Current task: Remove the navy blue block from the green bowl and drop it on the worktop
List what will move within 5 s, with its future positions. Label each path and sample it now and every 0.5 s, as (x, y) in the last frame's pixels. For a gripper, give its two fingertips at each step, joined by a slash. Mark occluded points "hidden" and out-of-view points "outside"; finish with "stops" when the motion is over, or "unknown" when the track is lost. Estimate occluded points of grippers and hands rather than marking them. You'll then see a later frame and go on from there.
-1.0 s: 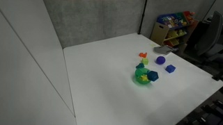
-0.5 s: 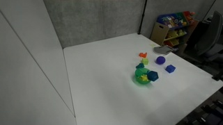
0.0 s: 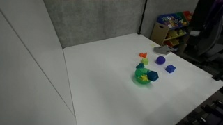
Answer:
navy blue block: (153, 76) (153, 76) (153, 76) (153, 76) (153, 76) (153, 76) (153, 76) (153, 76) (150, 77) (144, 78) (139, 79)
gripper: (205, 38)/(193, 44) (178, 46)/(165, 52) (164, 54)/(153, 60) (158, 59)/(148, 65) (155, 66)/(146, 72) (154, 69)/(145, 75) (155, 69)/(147, 75) (157, 72)/(148, 77) (154, 74)/(149, 77) (147, 71)/(142, 74) (140, 75)/(134, 78)

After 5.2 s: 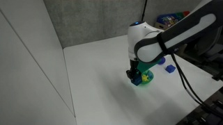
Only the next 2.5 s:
navy blue block: (136, 80) (144, 87) (148, 91) stops
gripper: (140, 77)/(134, 81) (141, 68)/(131, 74) (145, 55)/(134, 59) (157, 44)/(144, 50) (173, 39)/(160, 44) (190, 36)/(177, 40)

